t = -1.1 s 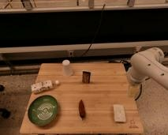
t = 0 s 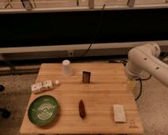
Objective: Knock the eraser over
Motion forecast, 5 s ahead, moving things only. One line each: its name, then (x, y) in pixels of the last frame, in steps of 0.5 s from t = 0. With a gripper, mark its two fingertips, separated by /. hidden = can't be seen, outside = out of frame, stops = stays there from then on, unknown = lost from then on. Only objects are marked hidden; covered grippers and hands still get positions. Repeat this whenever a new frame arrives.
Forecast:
dark rectangular eraser: (86, 77) (86, 77) (86, 77) (86, 77) (86, 77) (86, 77) (86, 77) (86, 77) (86, 77) (84, 77) (81, 80)
robot's right gripper: (129, 92)/(123, 74) (126, 89)/(120, 71) (122, 87)/(116, 70) (119, 87)/(113, 70) (114, 86)/(108, 70) (112, 85)/(107, 71) (108, 81)/(106, 75) (100, 79)/(100, 78) (94, 77)/(93, 76) (89, 75)/(88, 74) (85, 74)/(85, 73)

